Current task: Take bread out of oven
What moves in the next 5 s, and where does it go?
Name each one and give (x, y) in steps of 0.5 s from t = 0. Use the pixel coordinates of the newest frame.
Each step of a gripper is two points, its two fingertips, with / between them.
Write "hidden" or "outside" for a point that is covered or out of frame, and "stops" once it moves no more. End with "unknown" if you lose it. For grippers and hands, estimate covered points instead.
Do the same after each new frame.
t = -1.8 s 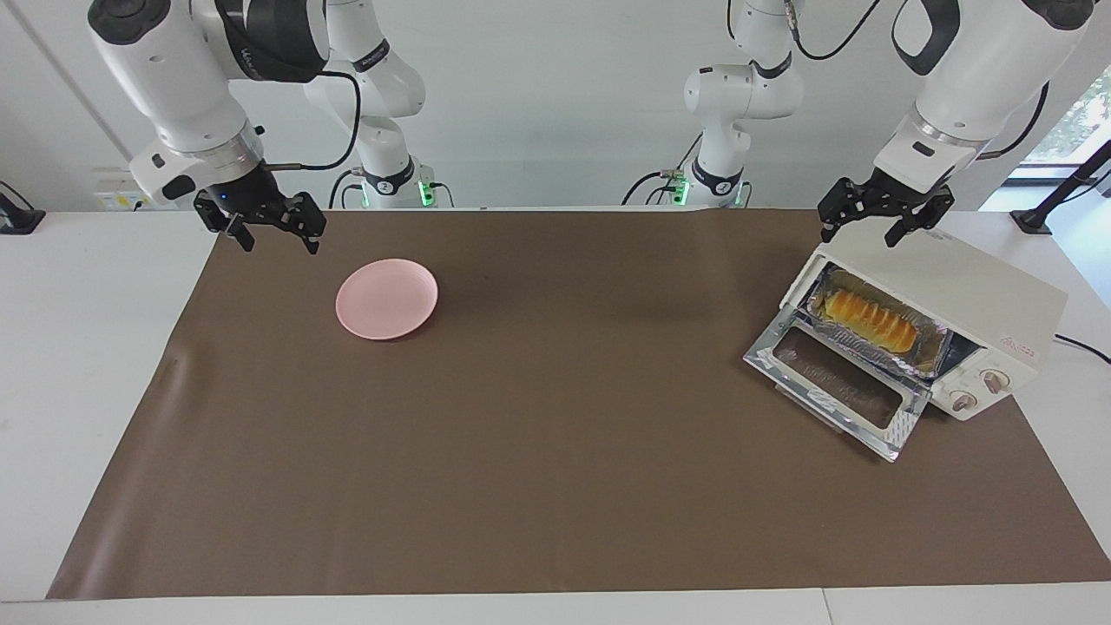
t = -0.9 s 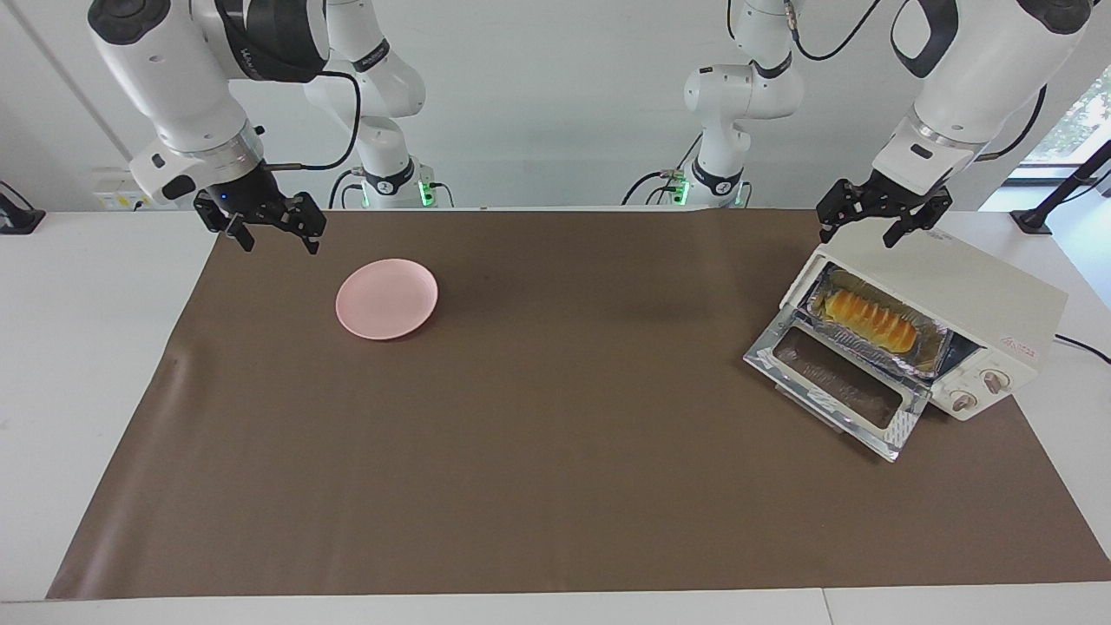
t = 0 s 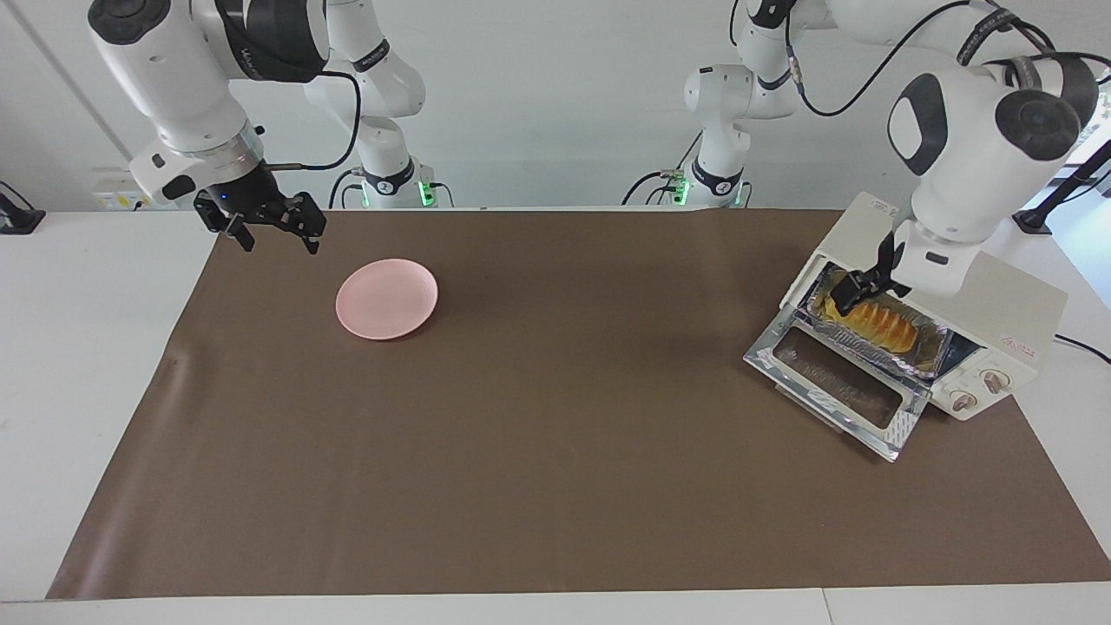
golden ridged bread loaf: (870, 319) (870, 319) (870, 319) (870, 319) (870, 319) (866, 333) (862, 346) (802, 358) (711, 362) (645, 361) (608, 372)
aluminium foil tray: (873, 323) (873, 323) (873, 323) (873, 323) (873, 323) (869, 334) (864, 345) (805, 354) (717, 354) (654, 354) (610, 365)
robot's left gripper: (846, 309)/(899, 291) (847, 362)/(883, 324) (840, 364)/(871, 325) (837, 363)/(868, 325) (833, 368)/(863, 331) (840, 362)/(856, 341) (839, 359)/(840, 358) (764, 370)/(765, 369) (664, 360)/(665, 359) (601, 355)/(602, 355) (575, 364)/(576, 364)

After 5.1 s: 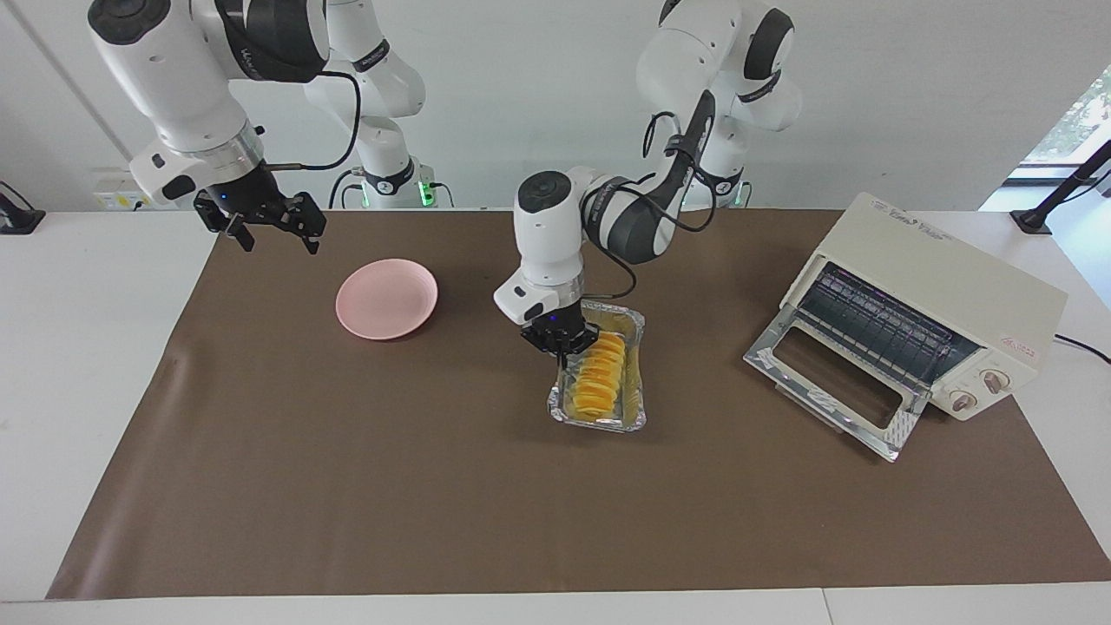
golden ridged bread loaf: (599, 375) (562, 361) (556, 357) (551, 353) stops
aluminium foil tray: (599, 368) (560, 354) (555, 349) (548, 344) stops
robot's left gripper: (562, 365)/(563, 365) (526, 351)/(527, 351) (518, 348)/(519, 348) (508, 347)/(521, 347) (500, 345)/(549, 342) (612, 329)/(671, 329) (756, 291)/(821, 293) (815, 251)/(878, 247) (813, 225)/(875, 224) stops
robot's right gripper: (251, 247)/(312, 250) (251, 246)/(311, 249) (251, 245)/(311, 248) (251, 244)/(311, 247) (263, 243)/(323, 245) (304, 245)/(365, 242) (387, 293)/(443, 284) (479, 326)/(528, 321) (503, 337)/(549, 335) (494, 342)/(535, 341) (500, 342)/(518, 342)

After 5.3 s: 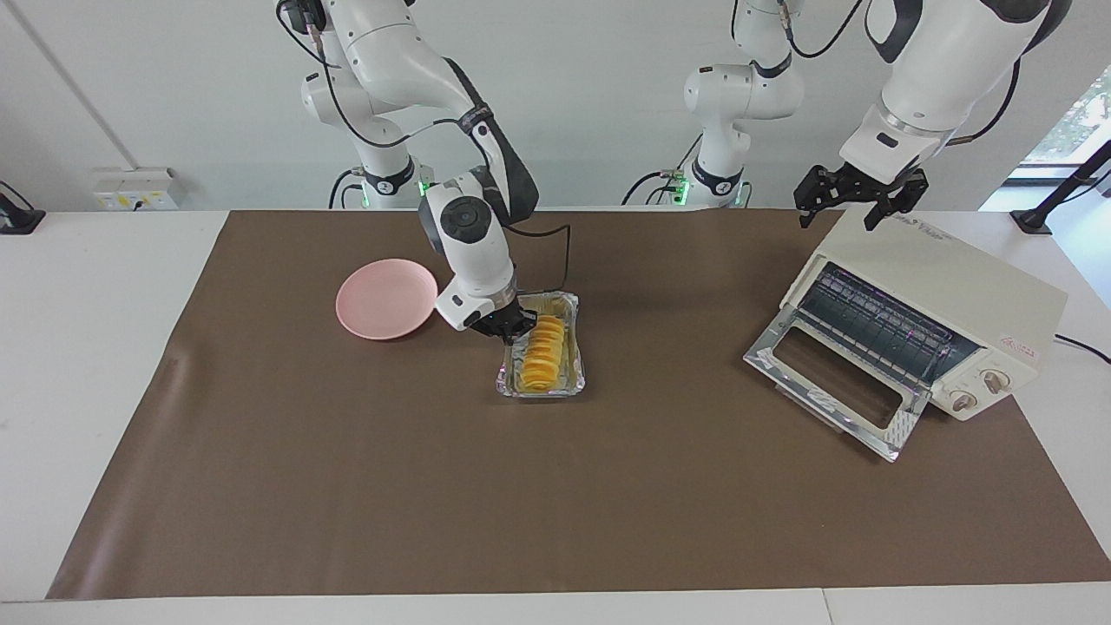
golden ridged bread loaf: (543, 352) (491, 377) (419, 399) (382, 405) (370, 402) (368, 401) (368, 401) (373, 401) (375, 393) (371, 358) (368, 309)
aluminium foil tray: (540, 345) (485, 369) (409, 390) (372, 396) (360, 394) (358, 394) (358, 394) (364, 394) stops
robot's right gripper: (508, 343)/(509, 343) (454, 367)/(455, 367) (374, 387)/(375, 387) (348, 391)/(349, 391) (333, 388)/(334, 388) (322, 386)/(357, 383) (345, 392)/(392, 389) (352, 398)/(392, 396) (369, 399)/(375, 399) (357, 364)/(360, 364) (341, 287)/(345, 287)

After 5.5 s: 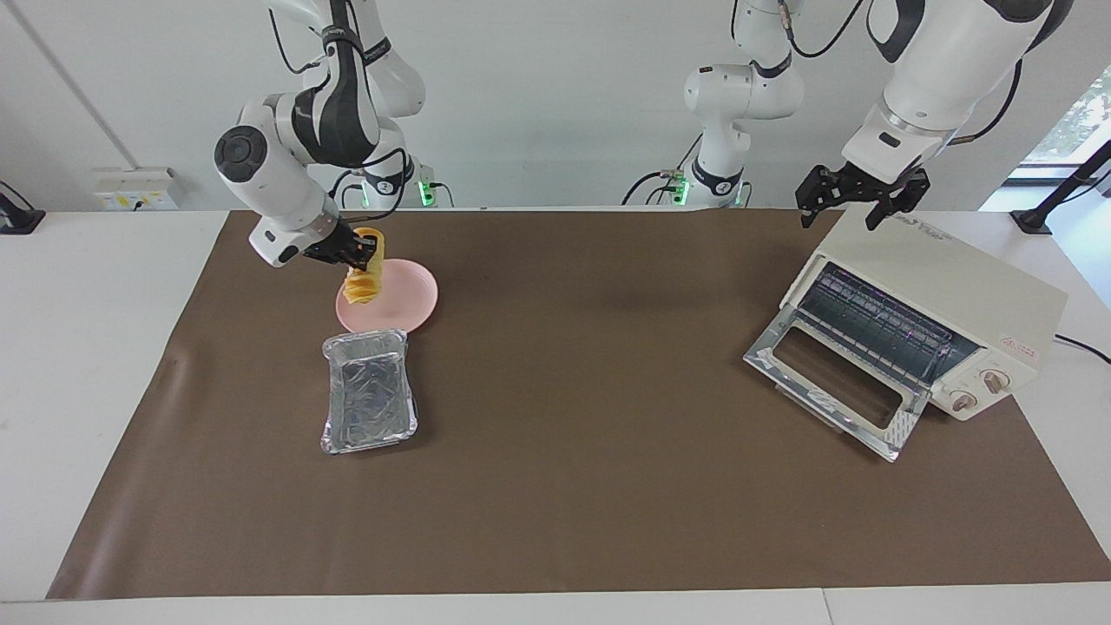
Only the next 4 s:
golden ridged bread loaf: (365, 266) (373, 276) (383, 287) stops
robot's right gripper: (359, 267)/(363, 267) (366, 276)/(369, 276) (380, 289)/(383, 289) (378, 294)/(393, 292) (309, 288)/(363, 283) (264, 255)/(325, 252) (235, 238)/(298, 237) stops

